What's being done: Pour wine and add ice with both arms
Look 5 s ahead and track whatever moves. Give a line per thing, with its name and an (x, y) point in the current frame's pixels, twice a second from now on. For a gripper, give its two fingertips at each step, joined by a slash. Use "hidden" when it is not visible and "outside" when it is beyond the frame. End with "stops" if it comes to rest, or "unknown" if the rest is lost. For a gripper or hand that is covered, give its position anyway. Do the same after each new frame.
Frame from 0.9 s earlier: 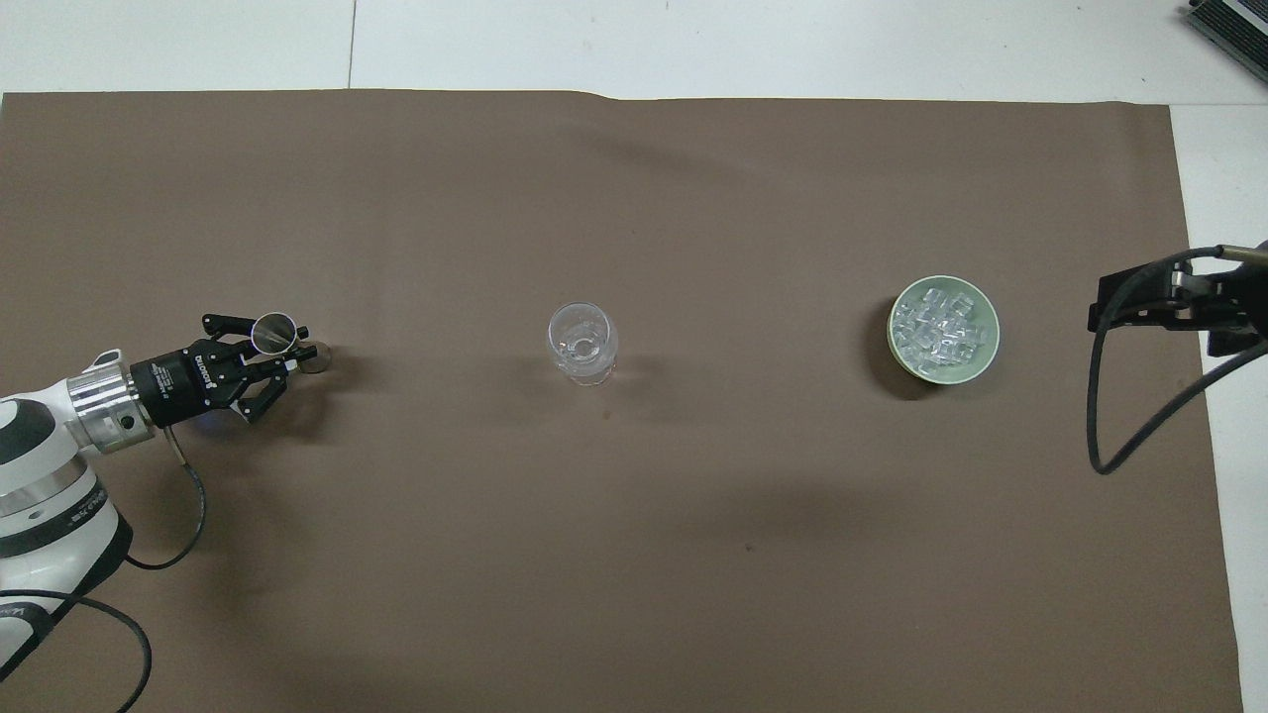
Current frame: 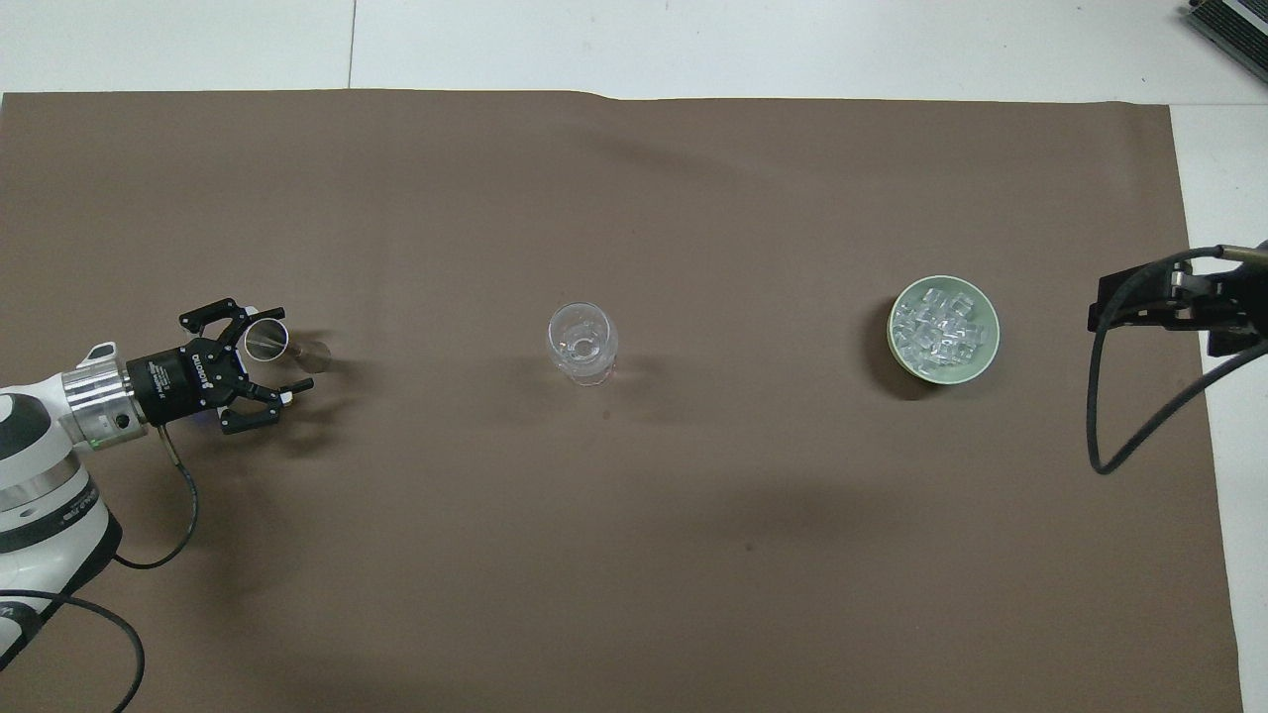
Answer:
clear ice cube: (939, 323) (939, 323) (939, 323) (939, 323) (939, 323) (939, 323) (939, 323) (939, 323) (939, 323) (946, 320) (916, 308)
robot's left gripper: (281, 307)/(308, 370) (265, 317)/(281, 386) (218, 315)/(215, 389) (149, 284)/(126, 360) (67, 253)/(19, 320) (38, 252)/outside (78, 283)/outside (149, 317)/(34, 326) (173, 336)/(64, 342) (159, 358)/(45, 360) (152, 393)/(38, 391)
robot's right gripper: (1210, 341)/(1096, 318) (1210, 341)/(1096, 318) (1210, 341)/(1096, 318) (1214, 327)/(1101, 306) (1115, 271)/(1022, 255) (1025, 289)/(949, 276) (981, 327)/(921, 317) (969, 325)/(912, 315) (953, 322)/(926, 317) (956, 314)/(934, 310) (962, 294)/(937, 291)

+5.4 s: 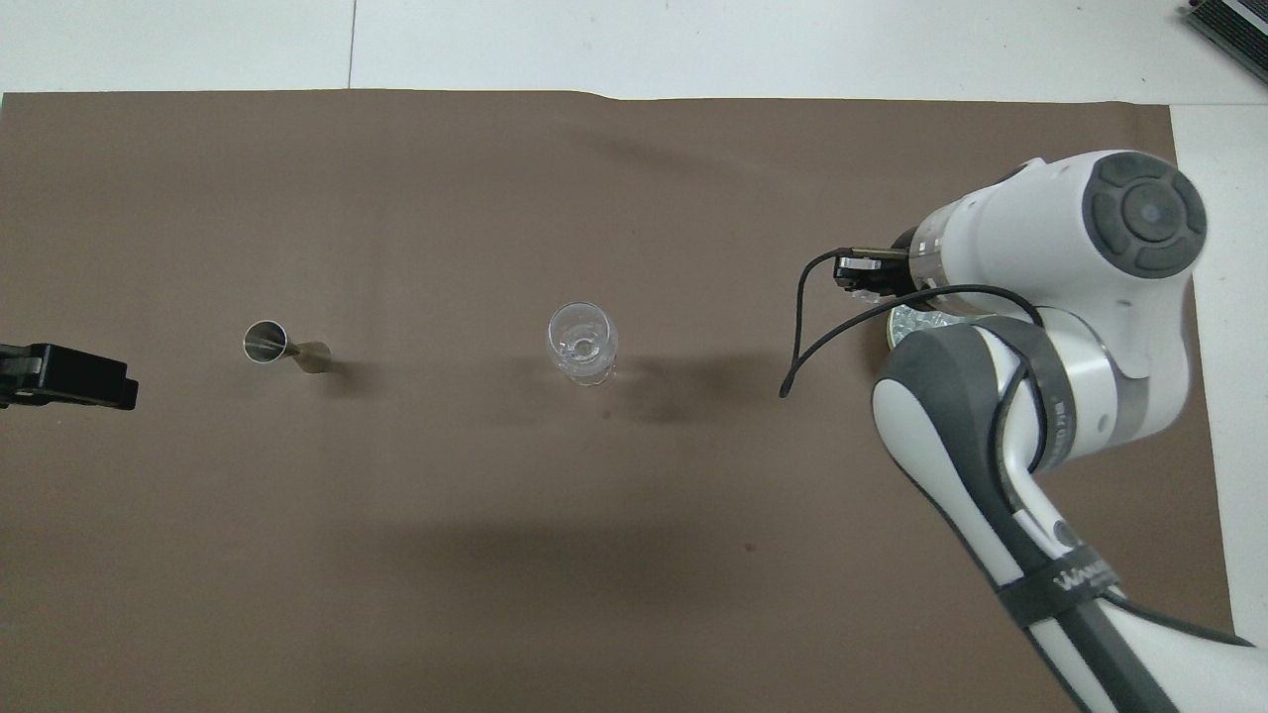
clear ice cube: (866, 295) (743, 307) (682, 315) hidden hidden hidden (583, 345) stops
robot's right gripper: (875, 285)/(849, 281) (746, 289)/(717, 285) (678, 305)/(649, 300) (614, 302)/(586, 295) (598, 317)/(570, 310) (601, 326)/(566, 317) (625, 322)/(563, 304) (811, 301)/(719, 269) (1077, 304)/(970, 277) (1130, 331)/(1014, 311) (1106, 341)/(995, 321)

